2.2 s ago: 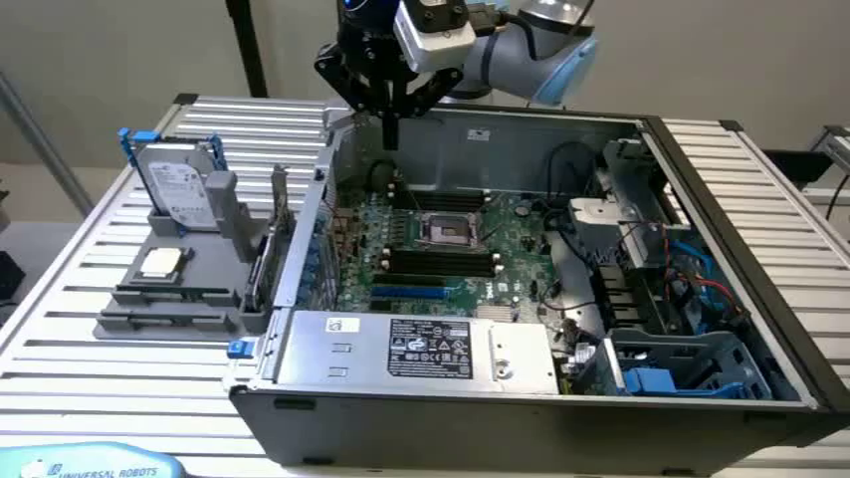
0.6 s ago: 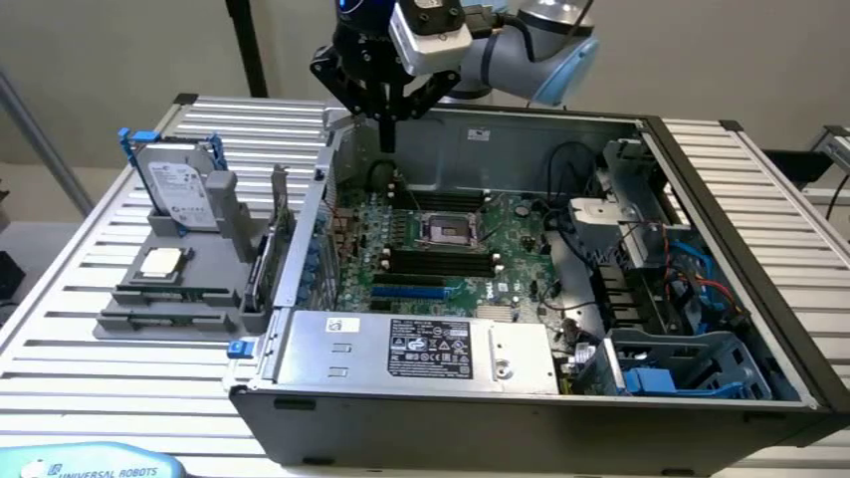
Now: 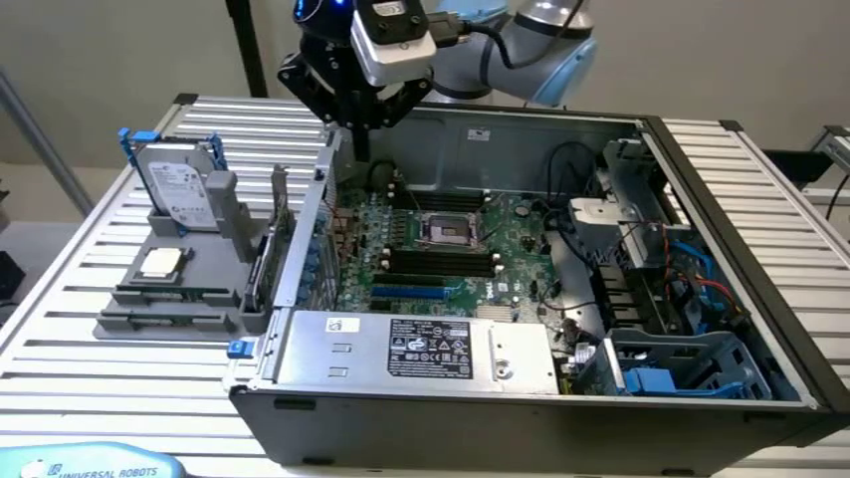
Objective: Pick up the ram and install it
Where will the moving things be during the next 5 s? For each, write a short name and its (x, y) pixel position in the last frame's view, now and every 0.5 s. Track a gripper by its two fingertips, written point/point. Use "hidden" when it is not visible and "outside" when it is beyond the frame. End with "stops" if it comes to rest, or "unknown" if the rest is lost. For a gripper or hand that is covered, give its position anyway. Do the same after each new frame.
gripper: (367, 155)/(366, 155) (343, 159)/(342, 159) (318, 162)/(318, 162) (293, 165)/(293, 165) (268, 168)/(267, 168) (243, 172)/(242, 172) (217, 176)/(216, 176) (193, 183)/(192, 183) (169, 190)/(169, 190) (147, 197)/(147, 197) (127, 203)/(126, 203)

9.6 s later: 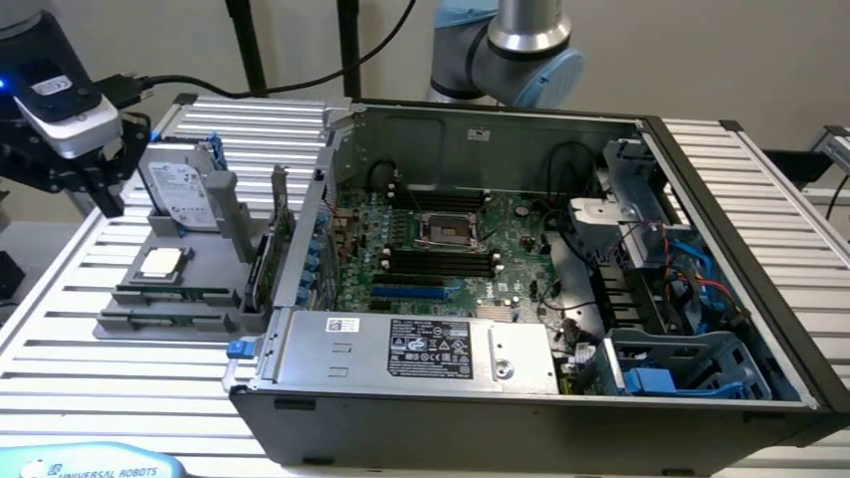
gripper: (116, 211)/(115, 211) (116, 212)/(115, 212) (116, 213)/(115, 214) (116, 215)/(115, 215) (116, 217)/(115, 217) (116, 219)/(115, 219) (116, 221)/(116, 222) (116, 223)/(116, 224) (117, 226)/(116, 226) stops

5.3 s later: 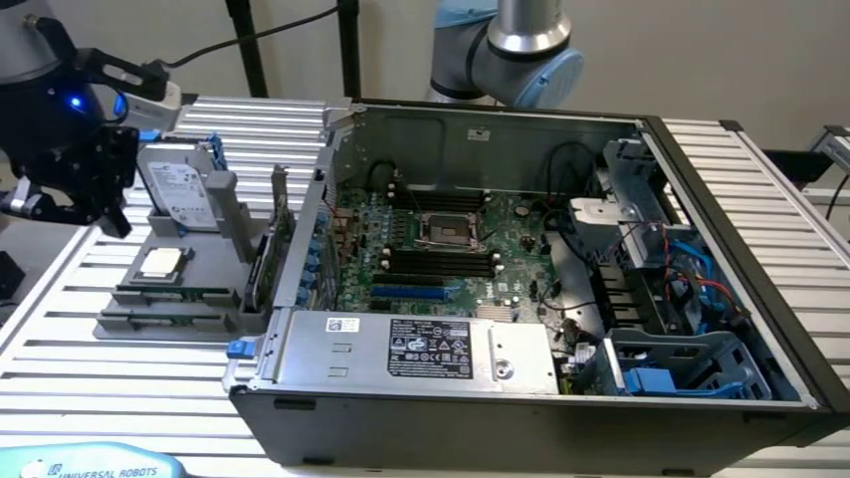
gripper: (118, 232)/(118, 233) (121, 235)/(121, 235) (124, 237)/(124, 238) (128, 240)/(127, 240) (133, 245)/(133, 245) (136, 253)/(135, 253) (139, 260)/(138, 260) (143, 266)/(142, 267) (148, 267)/(143, 278) (153, 268)/(144, 289) (156, 274)/(147, 294)

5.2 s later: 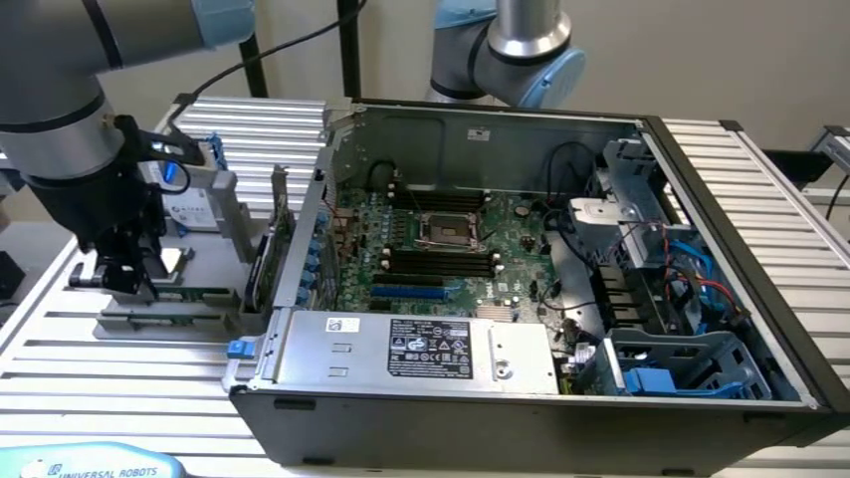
gripper: (157, 277)/(148, 297) (159, 282)/(151, 302) (162, 287)/(154, 307) (165, 292)/(157, 312) (167, 299)/(159, 319) (169, 305)/(162, 325) (172, 308)/(164, 328) stops

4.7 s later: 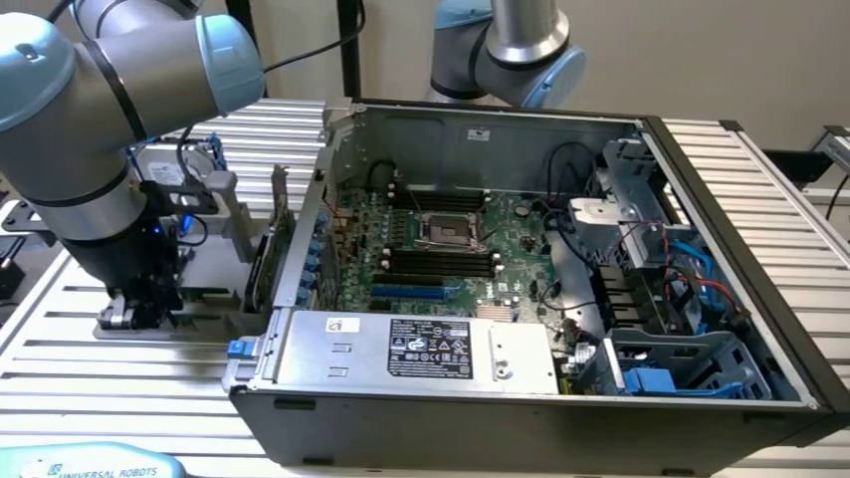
gripper: (173, 308)/(166, 328) (171, 315)/(169, 323) (171, 318)/(170, 321) (170, 320)/(169, 323) (170, 320)/(169, 323) (170, 320)/(169, 323) (171, 320)/(170, 323) (170, 320)/(169, 322) (168, 317)/(167, 319) (165, 312)/(163, 314) (159, 303)/(157, 306)

